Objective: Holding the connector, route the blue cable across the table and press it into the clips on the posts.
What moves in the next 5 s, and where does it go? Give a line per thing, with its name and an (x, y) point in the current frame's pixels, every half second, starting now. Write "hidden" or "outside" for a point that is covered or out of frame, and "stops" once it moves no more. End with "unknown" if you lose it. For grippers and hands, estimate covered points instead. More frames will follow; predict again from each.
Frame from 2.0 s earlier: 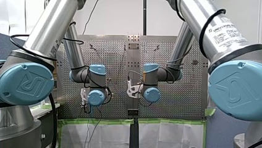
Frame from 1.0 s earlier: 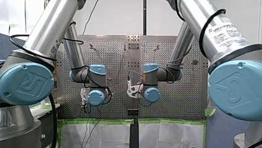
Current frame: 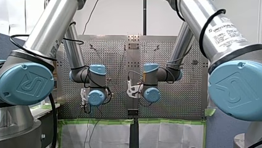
blue cable with connector: (95, 120) (95, 120) (95, 120) (95, 120) (95, 120) (95, 120) (95, 120) (95, 121) (95, 121) (94, 118) (93, 113)
robot's left gripper: (107, 89) (107, 89) (107, 89) (107, 89) (107, 89) (107, 91) (106, 91) (106, 91) (106, 91) (103, 89) (99, 81)
robot's right gripper: (140, 88) (140, 88) (140, 88) (140, 88) (140, 88) (140, 88) (140, 88) (140, 93) (143, 108) (141, 102) (134, 86)

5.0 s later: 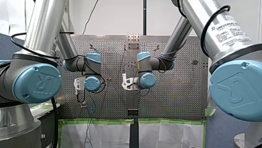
blue cable with connector: (93, 113) (91, 107) (88, 101) (85, 95) (84, 92) stops
robot's left gripper: (99, 81) (99, 75) (96, 63) (91, 50) (87, 46) (84, 43) (83, 43) (82, 44) (82, 46) (82, 50) (81, 50)
robot's right gripper: (134, 86) (126, 68) (121, 50) (119, 43) (117, 46) (115, 48) (115, 42) (114, 40) (114, 39) (114, 43) (115, 41)

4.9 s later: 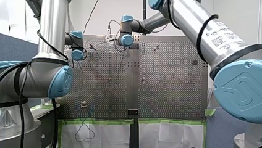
robot's left gripper: (81, 50) (80, 51) (80, 51) (82, 53) (86, 49) (91, 49) (95, 44) (97, 48) (98, 48) (97, 49) (97, 53)
robot's right gripper: (115, 41) (114, 45) (114, 48) (114, 50) (114, 52) (115, 54) stops

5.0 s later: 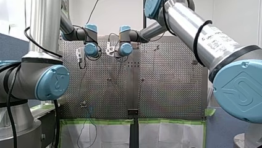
blue cable with connector: (85, 92) (87, 93) (90, 95) (93, 98) (96, 101) (97, 101) (97, 101) (97, 101) (97, 99) stops
robot's left gripper: (97, 53) (96, 58) (97, 62) (96, 73) (98, 79) (99, 81) (100, 80) (101, 80) (99, 79) (99, 77) (99, 80)
robot's right gripper: (116, 55) (117, 60) (117, 65) (117, 72) (119, 79) (120, 78) (121, 79) (122, 79) (127, 79) (129, 79) (130, 79)

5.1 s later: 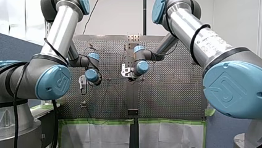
blue cable with connector: (98, 98) (98, 98) (99, 98) (99, 98) (99, 97) (99, 97) (99, 97) (99, 97) (99, 96) (97, 88) (96, 83)
robot's left gripper: (99, 81) (100, 83) (103, 78) (108, 79) (113, 75) (117, 76) (119, 80) (119, 82) (118, 80) (116, 72) (115, 63)
robot's right gripper: (130, 79) (130, 79) (130, 79) (131, 79) (133, 78) (133, 76) (133, 76) (132, 76) (132, 76) (133, 66) (135, 54)

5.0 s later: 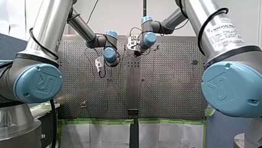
blue cable with connector: (96, 83) (96, 79) (96, 77) (96, 77) stops
robot's left gripper: (115, 63) (114, 51) (116, 42) (117, 48) (118, 49) (118, 50) (118, 51) (117, 52) (117, 49) (121, 41) (129, 36)
robot's right gripper: (135, 54) (136, 41) (136, 40) (137, 44) (138, 45) (142, 48) (142, 48) (142, 45) (142, 44) (143, 45) (145, 45)

